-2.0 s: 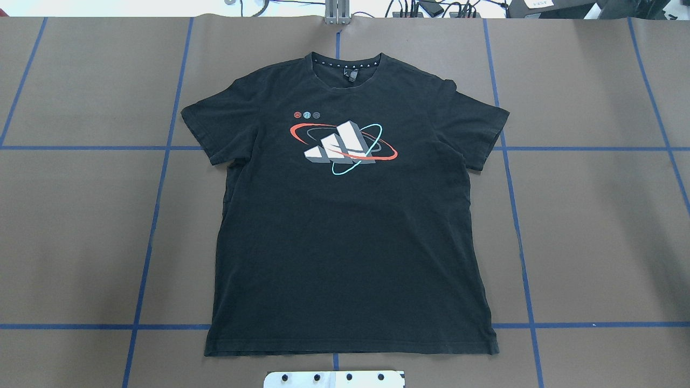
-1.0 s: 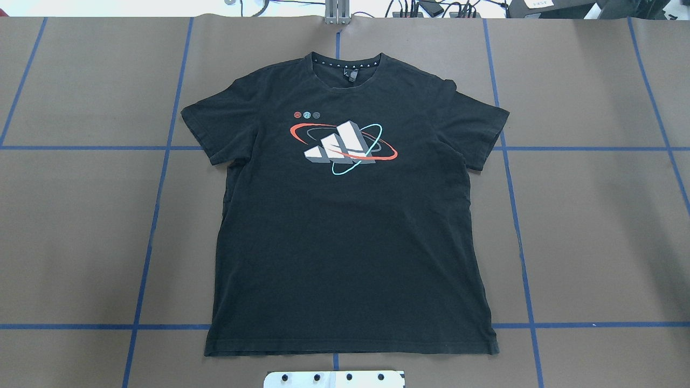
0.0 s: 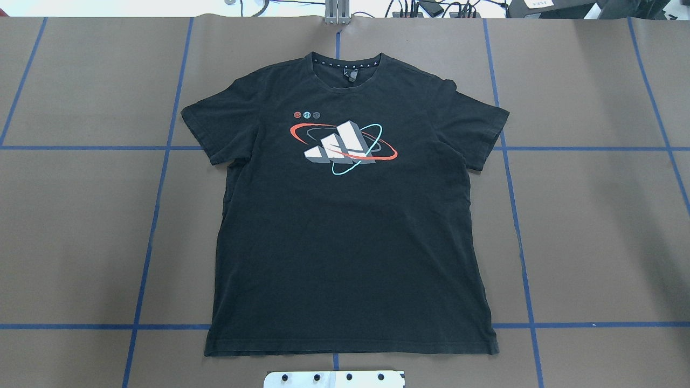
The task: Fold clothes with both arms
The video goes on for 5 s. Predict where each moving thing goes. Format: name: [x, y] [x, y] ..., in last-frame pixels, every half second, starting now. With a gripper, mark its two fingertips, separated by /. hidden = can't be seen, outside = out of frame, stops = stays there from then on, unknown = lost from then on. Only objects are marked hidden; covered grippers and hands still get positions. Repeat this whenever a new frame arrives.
robot's right gripper: outside [661, 137]/outside [573, 107]/[611, 112] [528, 109]/[557, 111] [504, 113]/[529, 113] [497, 114]/[521, 114] [499, 116]/[516, 116] [508, 113]/[508, 113] [519, 107]/[519, 107] [483, 98]/[483, 98] [416, 100]/[416, 100]

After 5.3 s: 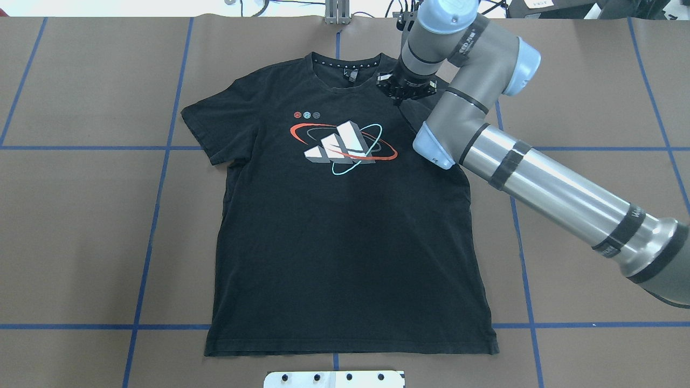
robot's left gripper: outside outside outside [19, 75]/[55, 82] [126, 80]/[156, 87] [158, 93]/[183, 100] [175, 109]/[192, 113] [181, 114]/[188, 116] [190, 109]/[190, 109] [233, 97]/[234, 97] [278, 102]/[279, 102]
robot's right gripper: [396, 103]/[397, 103] [387, 106]/[388, 106] [376, 106]/[391, 107] [374, 116]/[412, 121] [424, 149]/[464, 154] [450, 162]/[490, 167] [457, 165]/[497, 170] stops

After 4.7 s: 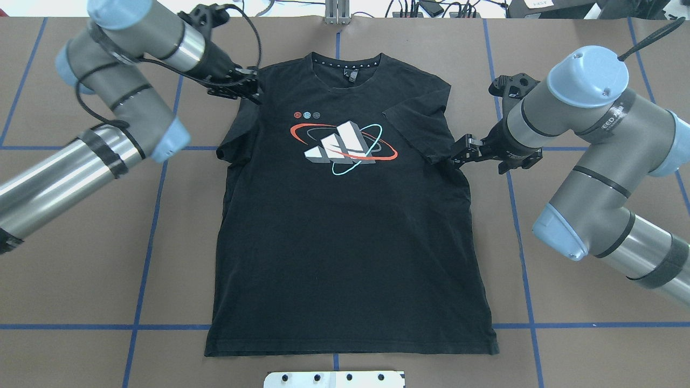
robot's left gripper: [261, 101]/[262, 101] [280, 100]/[281, 100] [282, 96]/[294, 93] [259, 116]/[288, 106] [239, 127]/[269, 117] [242, 130]/[271, 120] [243, 130]/[273, 120] [243, 130]/[273, 120] [242, 131]/[272, 122] [241, 132]/[271, 122] [239, 142]/[269, 130]
robot's right gripper: [457, 165]/[497, 170] [457, 166]/[497, 170] [457, 164]/[497, 170] [452, 169]/[493, 185] [449, 218]/[484, 248] [472, 273]/[508, 305] [472, 313]/[507, 341] [470, 329]/[505, 355] [477, 335]/[509, 358] [490, 346]/[493, 348] [488, 347]/[489, 348]

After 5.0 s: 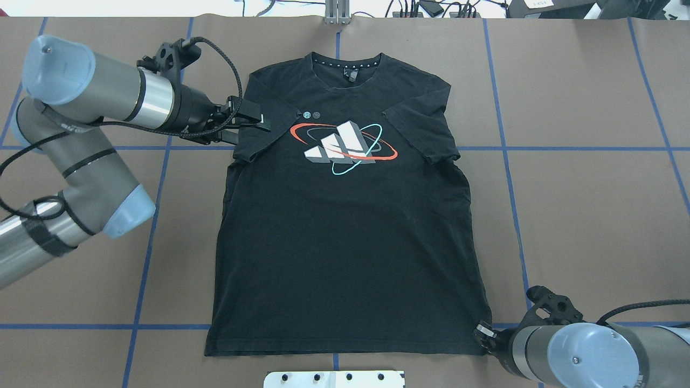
black printed T-shirt: [348, 213] [348, 213] [348, 213] [348, 213] [348, 213] [348, 213] [348, 213] [348, 215] [347, 223] [350, 239] [354, 238]
robot's left gripper: [239, 142]/[269, 130] [215, 230]/[248, 215] [200, 307]/[236, 295] [194, 340]/[227, 329] [197, 351]/[225, 342] [202, 354]/[222, 347] [204, 357]/[222, 351] [213, 354]/[214, 354] [204, 358]/[205, 358] [197, 372]/[197, 371] [212, 325]/[212, 324]
robot's right gripper: [488, 347]/[489, 348] [489, 349]/[490, 350] [489, 349]/[490, 349] [489, 349]/[490, 349] [489, 349]/[490, 350] [491, 349]/[492, 350] [491, 349]/[493, 350] [492, 349]/[493, 350] [493, 353]/[494, 354] [514, 373]/[515, 374] [515, 350]/[516, 351]

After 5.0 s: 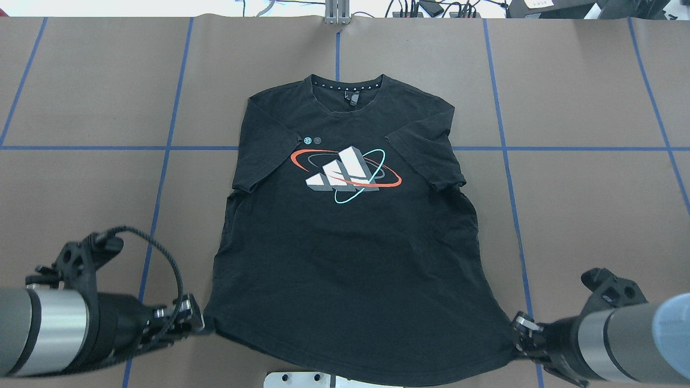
black printed T-shirt: [354, 238] [350, 197] [350, 170] [348, 165] [345, 159] [343, 154] stops
robot's left gripper: [212, 325]/[212, 324] [211, 222]/[211, 222] [207, 153]/[207, 153] [206, 131]/[206, 131] [206, 112]/[206, 112] [218, 102]/[218, 102] [217, 98]/[222, 95] [209, 91]/[228, 81] [209, 86]/[228, 75] stops
robot's right gripper: [515, 350]/[516, 351] [476, 267]/[477, 268] [494, 197]/[495, 198] [486, 153]/[487, 154] [469, 126]/[470, 127] [461, 120]/[462, 121] [457, 112]/[459, 114] [432, 90]/[453, 109] [432, 147]/[460, 176] [441, 185]/[470, 213] [439, 192]/[461, 219]

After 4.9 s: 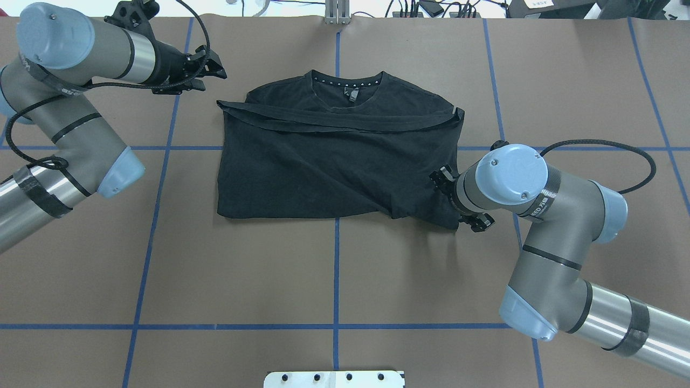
black printed T-shirt: [343, 151] [343, 151] [343, 151] [343, 151] [348, 156] [359, 171] [394, 235] [406, 257] stops
robot's left gripper: [204, 86]/[224, 75] [204, 86]/[224, 75] [205, 87]/[224, 76] [203, 87]/[223, 76] [201, 88]/[221, 77] [203, 87]/[223, 76] [203, 102]/[223, 90] [222, 129]/[243, 115] [251, 196]/[274, 183] [240, 243]/[263, 232] [244, 258]/[267, 247]
robot's right gripper: [439, 189]/[463, 218] [442, 199]/[459, 220] [448, 207]/[460, 223] [451, 214]/[451, 215] [452, 219]/[452, 219] [475, 252]/[475, 252] [489, 359]/[489, 359] outside [455, 316]/[494, 356] [435, 233]/[473, 275] [422, 192]/[455, 231]

